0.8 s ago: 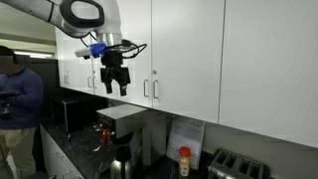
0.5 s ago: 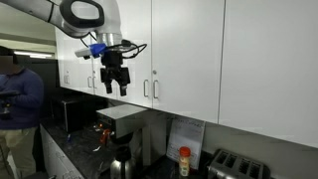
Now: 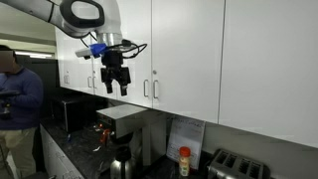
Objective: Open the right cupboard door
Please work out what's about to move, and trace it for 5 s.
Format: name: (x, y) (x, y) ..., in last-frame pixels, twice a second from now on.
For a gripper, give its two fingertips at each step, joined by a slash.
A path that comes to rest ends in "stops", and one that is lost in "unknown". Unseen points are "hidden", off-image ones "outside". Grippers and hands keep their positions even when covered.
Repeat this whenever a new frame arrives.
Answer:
gripper: (125, 96)/(111, 94) (141, 98)/(127, 96) (147, 100)/(134, 98) (154, 98)/(141, 97) (159, 94)/(146, 94) (161, 89)/(148, 90) (161, 89)/(150, 89) (160, 88)/(149, 89) (159, 89)/(149, 90) (158, 89)/(153, 89) (156, 89)/(155, 89)

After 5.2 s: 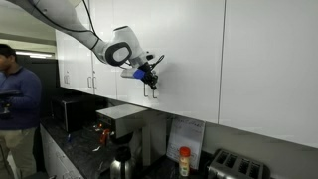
white cupboard door: (187, 58) (183, 59) (178, 60) (174, 61) (172, 63) stops
gripper: (155, 89)/(154, 89) (149, 91)/(148, 91) (142, 93)/(140, 93) (137, 96)/(135, 96) (136, 100)/(133, 99) (137, 98)/(123, 95) (118, 68)/(89, 53) (110, 56)/(85, 42) (90, 45)/(70, 36) (65, 48)/(47, 41) (60, 61)/(41, 54)

